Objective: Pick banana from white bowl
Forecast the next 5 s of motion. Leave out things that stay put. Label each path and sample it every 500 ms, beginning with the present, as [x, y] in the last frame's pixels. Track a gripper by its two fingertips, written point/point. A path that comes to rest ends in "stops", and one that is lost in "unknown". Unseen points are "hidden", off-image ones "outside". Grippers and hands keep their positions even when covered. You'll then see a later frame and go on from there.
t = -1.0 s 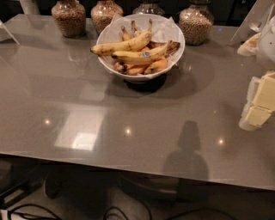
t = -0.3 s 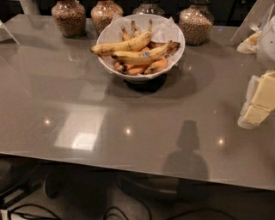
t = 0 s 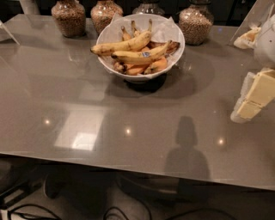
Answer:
robot gripper: [236, 119]/[235, 44] [208, 98]/[215, 27] [179, 81]/[191, 11] [177, 79]/[188, 10] [170, 73]/[180, 7] [159, 62]/[167, 15] [152, 60]/[158, 23] [147, 62]/[150, 32] [143, 65]/[145, 37] [142, 67]/[145, 40] [142, 70]/[145, 44]

